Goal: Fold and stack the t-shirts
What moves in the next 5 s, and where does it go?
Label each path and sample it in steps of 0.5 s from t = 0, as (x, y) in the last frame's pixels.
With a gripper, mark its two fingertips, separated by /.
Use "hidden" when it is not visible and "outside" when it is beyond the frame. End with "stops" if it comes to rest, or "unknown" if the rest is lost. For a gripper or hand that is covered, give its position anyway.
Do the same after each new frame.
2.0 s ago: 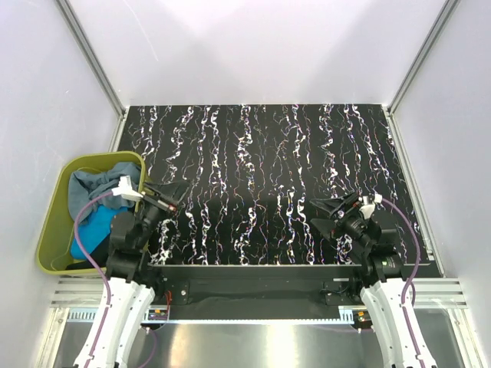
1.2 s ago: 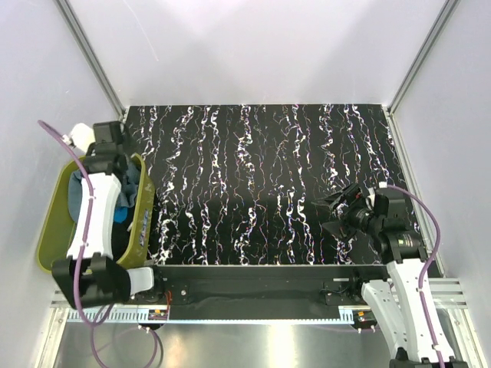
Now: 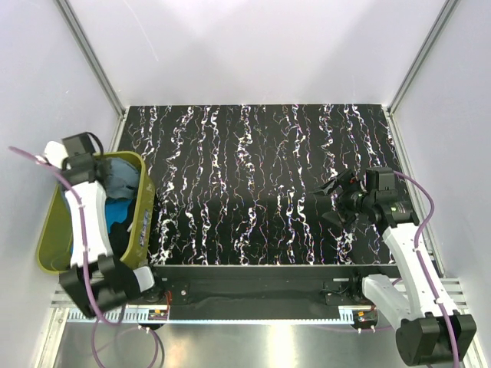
grey-blue t-shirt: (103, 182) (163, 123) (203, 161) (242, 206) (262, 228) (260, 227) (252, 193) (238, 127) (257, 168) (262, 194) (249, 175)
robot's left gripper: (103, 172)/(103, 171) (146, 94)/(147, 93) (230, 213)/(246, 213) (218, 209)/(231, 208) (231, 229)/(244, 228) (230, 240)/(233, 240) (203, 180)/(203, 180) (170, 120)/(170, 120) (157, 147)/(157, 147) (186, 152)/(186, 152) (185, 130)/(185, 130)
robot's right gripper: (311, 191)/(323, 213) (309, 191)/(320, 213) (301, 193)/(315, 211) (281, 205)/(296, 217) (257, 193)/(272, 197) (255, 194)/(260, 195) (281, 149)/(281, 149) (313, 90)/(313, 90) (360, 105)/(360, 105) (326, 105)/(326, 105) (321, 133)/(321, 133)

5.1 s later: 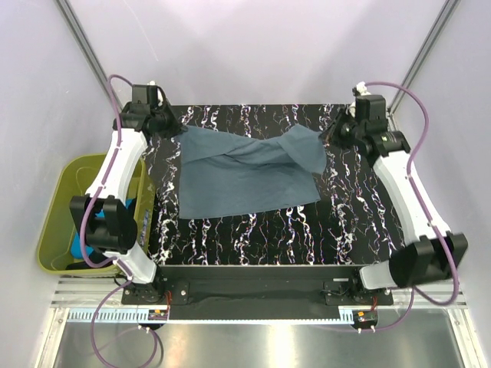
grey-blue t-shirt: (247, 172) (223, 170) (218, 176) (230, 191) (233, 194) (233, 193) (235, 194) (241, 194) stops
robot's left gripper: (185, 129)/(185, 129) (160, 100)/(160, 100) (213, 95)/(213, 95) (211, 138)/(229, 138) (200, 202)/(212, 200) (193, 221)/(205, 218) (190, 222)/(202, 219) (188, 220)/(200, 217) (183, 214)/(194, 209) (178, 232)/(190, 225) (177, 233)/(189, 226)
robot's right gripper: (321, 136)/(321, 136) (271, 186)/(271, 186) (275, 200)/(275, 200) (275, 215)/(292, 220) (299, 200)/(316, 209) (300, 212)/(312, 219) (307, 212)/(309, 213) (337, 181)/(345, 183) (276, 204)/(288, 205) (264, 229)/(274, 229) (268, 232)/(275, 231)

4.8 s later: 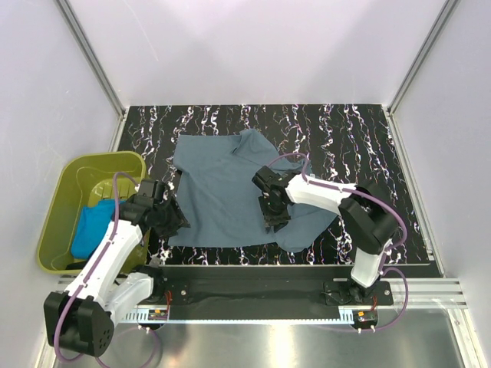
grey-blue t-shirt: (245, 194) (245, 193) (245, 193) (246, 194) (248, 195) (249, 195) (257, 184) (259, 163) stops
robot's left gripper: (178, 233)/(189, 226) (177, 233)/(189, 226) (177, 232)/(189, 226) (179, 229)/(190, 222) (191, 217)/(202, 211) (201, 202)/(212, 196) (209, 181)/(220, 175) (200, 179)/(211, 173) (202, 205)/(214, 201) (201, 211)/(213, 206) (202, 211)/(214, 206)
robot's right gripper: (267, 232)/(274, 231) (269, 227)/(272, 227) (276, 224)/(276, 224) (314, 254)/(317, 255) (307, 219)/(319, 223) (300, 189)/(311, 191) (315, 176)/(324, 179) (315, 158)/(331, 165) (291, 196)/(309, 202) stops

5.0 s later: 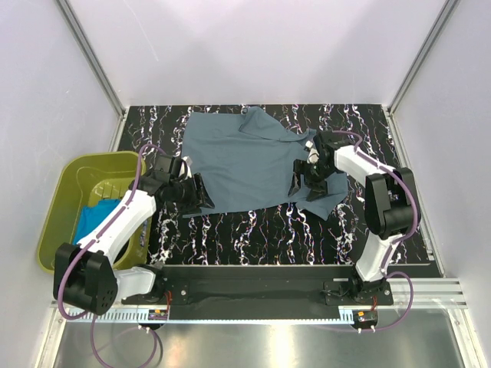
grey-blue t-shirt: (259, 163) (258, 166) (257, 169) (256, 171) (256, 171) (256, 171) (256, 171) (256, 171) (273, 170) (278, 170) (278, 170)
robot's left gripper: (202, 211)/(214, 206) (202, 211)/(215, 206) (200, 208)/(211, 202) (183, 213)/(193, 202) (179, 206)/(189, 198) (185, 199)/(197, 192) (200, 181)/(213, 177) (206, 188)/(219, 184) (208, 190)/(221, 185) (208, 212)/(221, 205) (204, 225)/(216, 216)
robot's right gripper: (289, 195)/(306, 200) (283, 225)/(299, 232) (307, 213)/(321, 223) (327, 213)/(338, 230) (327, 217)/(337, 234) (321, 202)/(332, 216) (278, 156)/(287, 164) (281, 163)/(284, 165) (315, 157)/(318, 160) (310, 142)/(327, 156) (310, 187)/(329, 201)

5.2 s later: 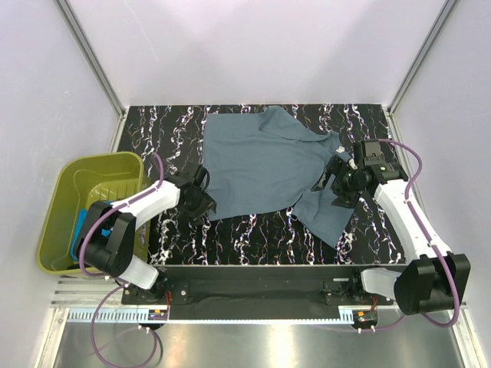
grey-blue t-shirt: (278, 170) (278, 170) (278, 170) (278, 170) (278, 170) (278, 170) (279, 170) (279, 169) (279, 164) (279, 159) (278, 157)
robot's left gripper: (204, 222)/(214, 212) (210, 226)/(216, 218) (211, 222)/(214, 217) (203, 227)/(210, 218) (206, 224)/(214, 215) (207, 226)/(215, 216) (214, 218)/(214, 218) (209, 203)/(209, 203) (198, 183)/(198, 183) (199, 170)/(199, 170) (205, 173)/(205, 173)
robot's right gripper: (312, 189)/(331, 202) (313, 193)/(332, 206) (313, 196)/(333, 210) (313, 196)/(333, 209) (313, 196)/(333, 209) (313, 197)/(333, 210) (314, 197)/(335, 210) (326, 174)/(335, 180) (320, 151)/(330, 157) (326, 150)/(344, 161) (338, 216)/(351, 231)

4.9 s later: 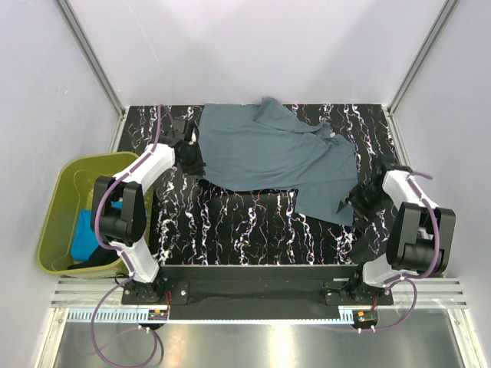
grey-blue t-shirt: (278, 157) (278, 157) (278, 157) (278, 157) (278, 156) (287, 135) (292, 126) (297, 157) (297, 190) (287, 191) (282, 179)
robot's left gripper: (204, 173)/(204, 173) (206, 176)/(206, 176) (205, 176)/(205, 176) (205, 177)/(205, 177) (204, 177)/(204, 177) (197, 154)/(197, 154) (168, 69)/(168, 69) (108, 61)/(108, 61) (179, 91)/(179, 91) (208, 130)/(208, 130) (198, 110)/(198, 110)
robot's right gripper: (338, 212)/(351, 226) (345, 215)/(355, 226) (347, 218)/(354, 227) (349, 222)/(352, 225) (348, 212)/(348, 212) (387, 130)/(387, 130) (468, 41)/(468, 41) outside (445, 58)/(445, 58) (368, 117)/(368, 117) (367, 87)/(367, 87)

